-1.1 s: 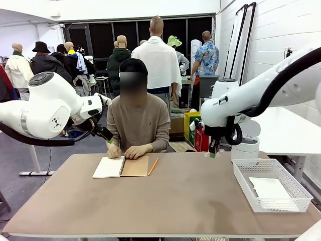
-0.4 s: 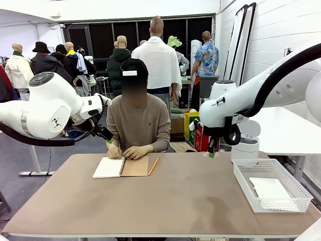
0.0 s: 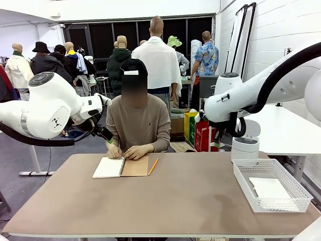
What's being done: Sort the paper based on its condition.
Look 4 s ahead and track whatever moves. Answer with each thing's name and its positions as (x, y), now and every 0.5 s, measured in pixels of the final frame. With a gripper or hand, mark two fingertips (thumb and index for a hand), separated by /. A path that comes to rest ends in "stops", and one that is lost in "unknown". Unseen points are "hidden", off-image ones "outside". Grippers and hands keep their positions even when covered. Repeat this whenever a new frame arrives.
small white paper scrap: (217, 145) (228, 134) (237, 132) (240, 133) (241, 134) (242, 135) (244, 135) (244, 135) hidden
hand on the right: (124, 154)/(124, 157) (123, 154)/(123, 157) (123, 154)/(123, 157) (123, 154)/(123, 157) (127, 151)/(126, 155) (130, 148)/(129, 153) stops
robot's right gripper: (217, 142)/(215, 144) (229, 129)/(227, 132) (238, 129)/(236, 131) (241, 130)/(239, 132) (240, 130)/(239, 132) (243, 131)/(241, 134) (243, 131)/(241, 133) (245, 128)/(240, 134) (247, 124)/(238, 136)

